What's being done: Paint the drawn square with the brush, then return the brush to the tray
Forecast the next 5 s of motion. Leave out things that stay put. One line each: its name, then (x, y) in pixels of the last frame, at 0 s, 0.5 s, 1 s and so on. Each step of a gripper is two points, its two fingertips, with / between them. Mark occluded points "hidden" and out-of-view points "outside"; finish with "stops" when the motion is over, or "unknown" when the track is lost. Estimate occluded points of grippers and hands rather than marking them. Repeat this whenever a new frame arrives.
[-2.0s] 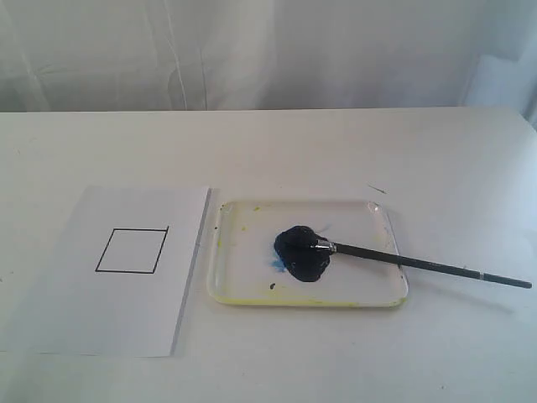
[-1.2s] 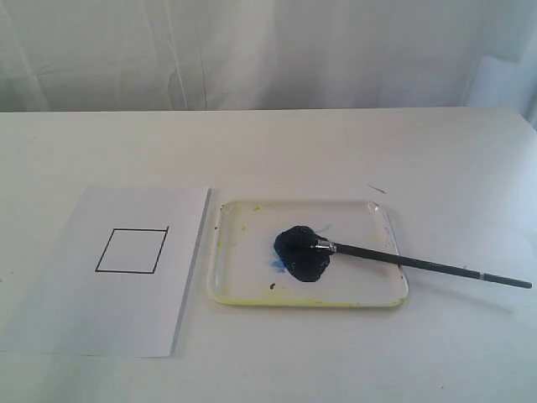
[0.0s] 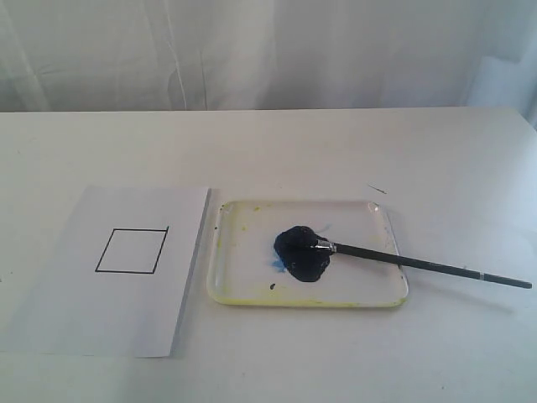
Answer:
robot's left gripper: outside outside (20, 141)/(57, 133) (76, 160)/(127, 164) (95, 183)/(153, 187) (96, 187)/(154, 194) (98, 190)/(156, 195) stops
robot's right gripper: outside outside outside (518, 149)/outside (487, 150)/(517, 143) (481, 162)/(509, 155) (481, 163)/(509, 156) (479, 170)/(507, 162) (478, 181)/(506, 172) (452, 220)/(490, 201) (431, 247)/(460, 225)

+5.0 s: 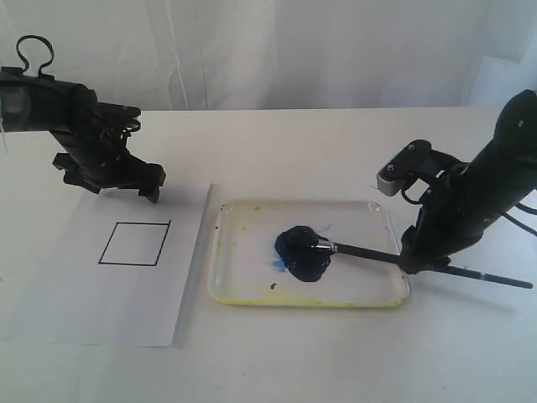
black paintbrush: (411, 263) (411, 263) (414, 260) (418, 256) (423, 252) (417, 229) (351, 241) (293, 230) (229, 221) (222, 218) (216, 214)
robot's right gripper: (431, 247)/(460, 225) (438, 269)/(463, 247) (456, 273)/(476, 245) (464, 265)/(470, 256) (471, 257)/(475, 251) (474, 236)/(477, 229) (412, 236)/(413, 228) (353, 217)/(355, 209) (298, 193)/(299, 186) (281, 187)/(282, 179) (283, 184)/(283, 176)

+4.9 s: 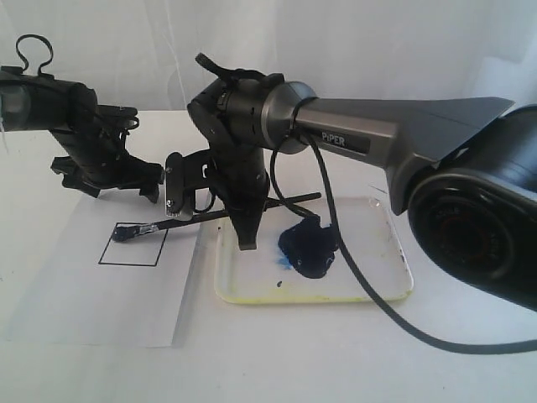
black paintbrush: (216, 215) (212, 209) (211, 210) (215, 216) (221, 216) (226, 215) (233, 214) (244, 213) (254, 212) (256, 211) (260, 205)
white paper with drawn square: (117, 266) (117, 266) (117, 266) (117, 266) (117, 266) (117, 266) (119, 266) (123, 267) (127, 267) stops
robot's right gripper: (282, 185)/(283, 178) (278, 179)/(278, 171) (275, 177)/(276, 170) (281, 187)/(281, 180) (280, 185)/(280, 178) (289, 189)/(290, 182) (301, 191)/(301, 184) (315, 190)/(316, 182) (321, 188)/(322, 181) stops

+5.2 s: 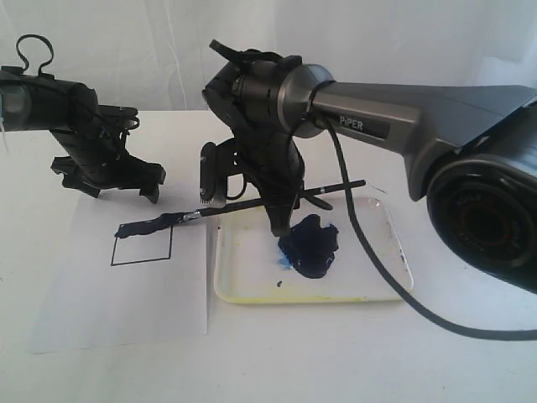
black paintbrush: (262, 201) (262, 200) (255, 205) (254, 211) (256, 216) (257, 220) (253, 224) (247, 229) (244, 238) (241, 243) (239, 248)
white paper with drawn square: (131, 265) (129, 264) (120, 264) (116, 264) (117, 265) (117, 266) (112, 266) (105, 265) (104, 265) (101, 265) (99, 264)
robot's right gripper: (325, 179)/(326, 172) (325, 177)/(326, 169) (318, 183)/(319, 175) (316, 185)/(317, 178) (316, 186)/(317, 178) (320, 197)/(321, 190) (317, 199)/(318, 192) (309, 210)/(310, 202) (309, 214)/(310, 207) (306, 222)/(307, 215) (301, 223)/(303, 216)

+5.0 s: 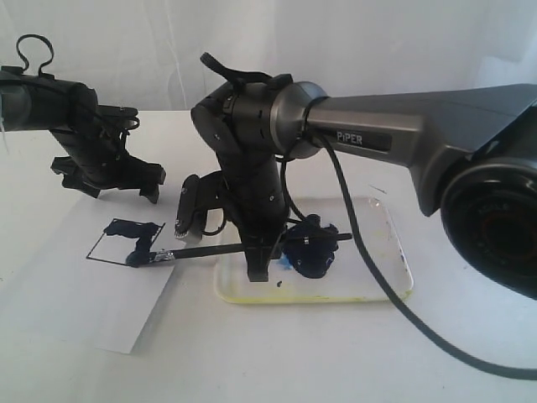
black paintbrush: (239, 248) (235, 234) (234, 222) (236, 211) (237, 214) (217, 212) (213, 229) (212, 228) (210, 228) (200, 234) (202, 230)
white paper with drawn square: (99, 264) (95, 255) (96, 257) (99, 264) (104, 266) (108, 267) stops
robot's left gripper: (97, 196)/(157, 200) (97, 196)/(157, 200) (97, 196)/(157, 200) (97, 196)/(157, 200) (91, 203)/(154, 199) (87, 208)/(151, 201) stops
robot's right gripper: (301, 223)/(303, 216) (299, 210)/(301, 202) (300, 190)/(302, 183) (301, 185)/(303, 178) (314, 187)/(315, 179) (289, 187)/(291, 179) (280, 200)/(281, 193) (278, 196)/(279, 189) (277, 199)/(278, 192) (269, 204)/(269, 197) (276, 197)/(276, 189)

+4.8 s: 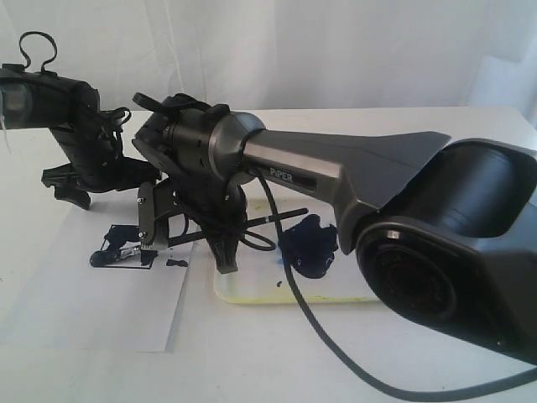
black paintbrush: (199, 235) (205, 223) (204, 220) (205, 228) (201, 231) (197, 232) (197, 230) (203, 235) (208, 239) (208, 243) (208, 243)
robot's right gripper: (271, 202)/(271, 194) (270, 188)/(271, 181) (274, 186)/(275, 179) (277, 196)/(277, 188) (271, 198)/(271, 190) (267, 200)/(267, 192) (269, 200)/(270, 192) (278, 205)/(279, 197) (276, 208)/(277, 200) (277, 213)/(278, 206) (277, 214)/(278, 206)

